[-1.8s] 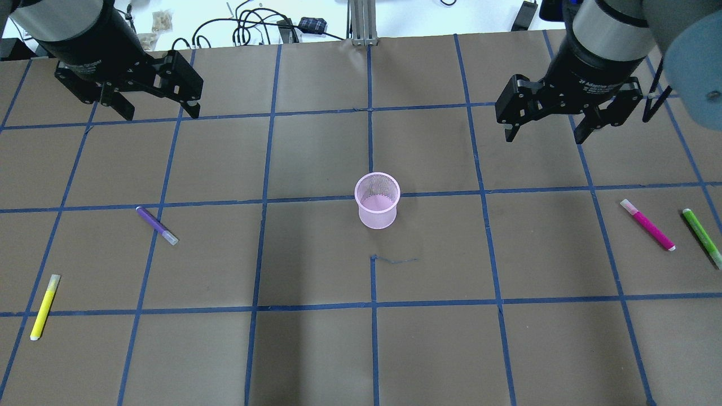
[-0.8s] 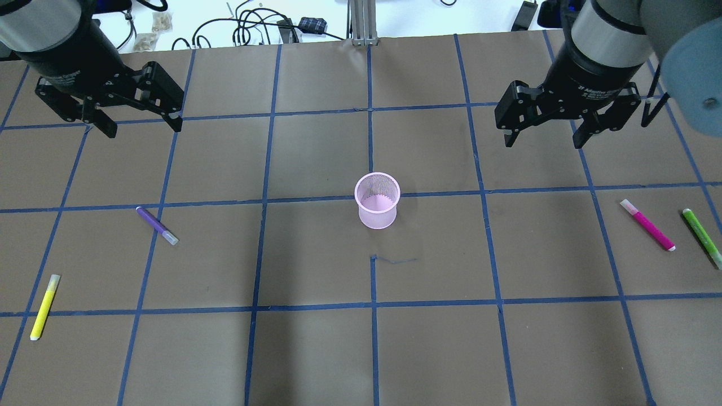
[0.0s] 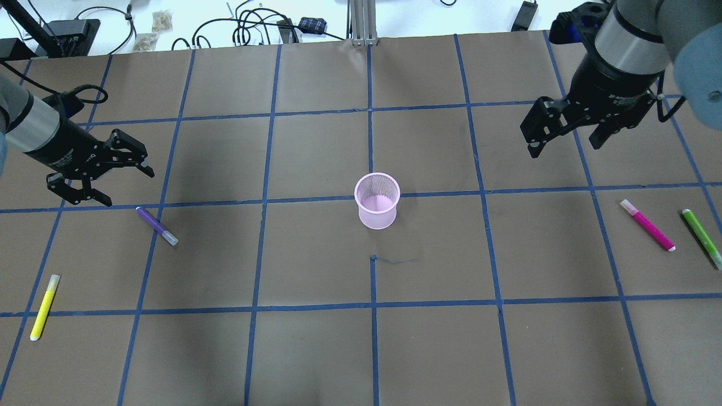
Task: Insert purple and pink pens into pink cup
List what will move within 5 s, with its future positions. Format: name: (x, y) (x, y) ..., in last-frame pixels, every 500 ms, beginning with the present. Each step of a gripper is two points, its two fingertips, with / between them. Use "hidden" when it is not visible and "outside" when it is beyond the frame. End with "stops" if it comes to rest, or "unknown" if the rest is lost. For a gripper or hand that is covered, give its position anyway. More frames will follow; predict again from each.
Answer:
purple pen: (157, 226) (157, 226) (157, 226) (157, 226) (157, 226) (157, 226) (157, 226) (155, 225) (150, 223) (148, 214) (154, 207)
pink pen: (648, 224) (648, 224) (648, 224) (648, 224) (647, 225) (646, 225) (644, 226) (651, 218) (653, 192) (578, 137) (494, 141)
robot's left gripper: (112, 201)/(151, 175) (116, 216)/(150, 189) (126, 220)/(157, 193) (126, 225)/(155, 201) (129, 226)/(154, 206) (135, 225)/(153, 210) (138, 224)/(153, 212) (142, 219)/(148, 214) (140, 214)/(146, 209) (136, 206)/(143, 201) (142, 197)/(148, 192)
robot's right gripper: (535, 152)/(592, 145) (621, 170)/(669, 156) (664, 209)/(698, 184) (662, 234)/(689, 210) (654, 247)/(680, 225) (657, 251)/(677, 233) (658, 250)/(668, 241) (671, 251)/(676, 246) (676, 211)/(681, 205) (599, 147)/(604, 140) (505, 135)/(509, 128)

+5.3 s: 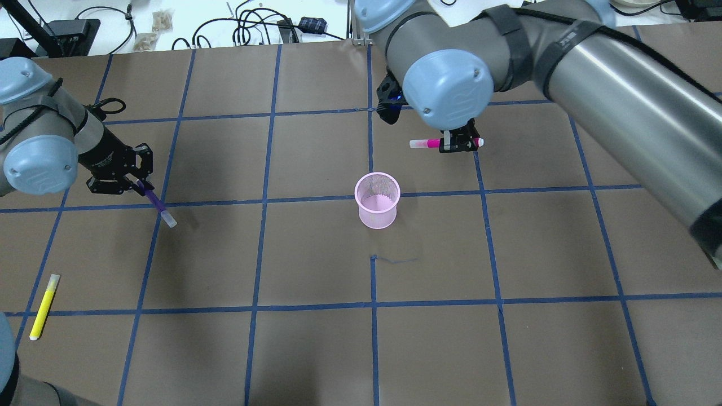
purple pen: (157, 203) (159, 203) (161, 202) (168, 196) (188, 182) (226, 163) hidden hidden hidden hidden hidden
pink pen: (447, 143) (418, 169) (400, 189) (389, 198) (381, 201) (381, 201) (381, 201) (381, 201) hidden hidden hidden
robot's left gripper: (144, 193)/(151, 188) (147, 192)/(153, 187) (148, 191)/(155, 187) (155, 187)/(161, 182) (163, 171)/(170, 167) (209, 144)/(217, 140) (274, 123)/(282, 120) (315, 132)/(324, 129) (341, 138)/(350, 134) (351, 152)/(360, 149) (353, 156)/(361, 154)
robot's right gripper: (475, 147)/(477, 139) (443, 169)/(443, 161) (425, 187)/(425, 179) (414, 199)/(413, 185) (415, 184)/(416, 145) (478, 132)/(506, 94) (501, 116)/(553, 100) (496, 125)/(551, 122) (514, 126)/(572, 126) (526, 126)/(589, 130) (516, 130)/(579, 134)

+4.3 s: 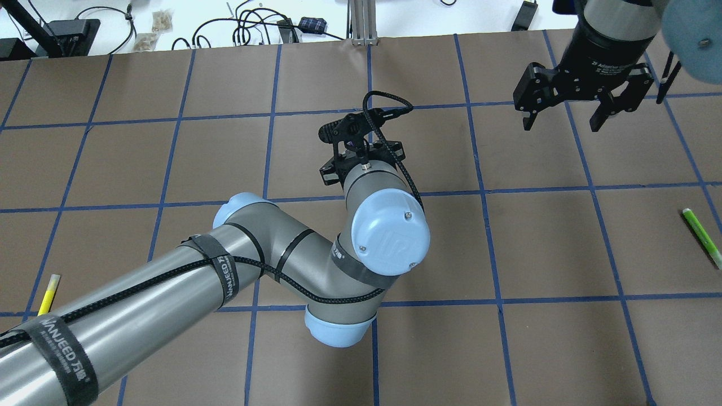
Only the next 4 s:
robot's left gripper: (351, 148)/(359, 145) (352, 156)/(360, 153) (354, 157)/(362, 154) (354, 160)/(364, 157) (345, 164)/(377, 153) (334, 149)/(379, 139) (311, 135)/(359, 130) (250, 132)/(300, 127) (175, 118)/(234, 114)
robot's right gripper: (528, 126)/(589, 128) (518, 129)/(581, 133) (516, 130)/(579, 134) (509, 131)/(572, 136) (509, 139)/(571, 144) stops

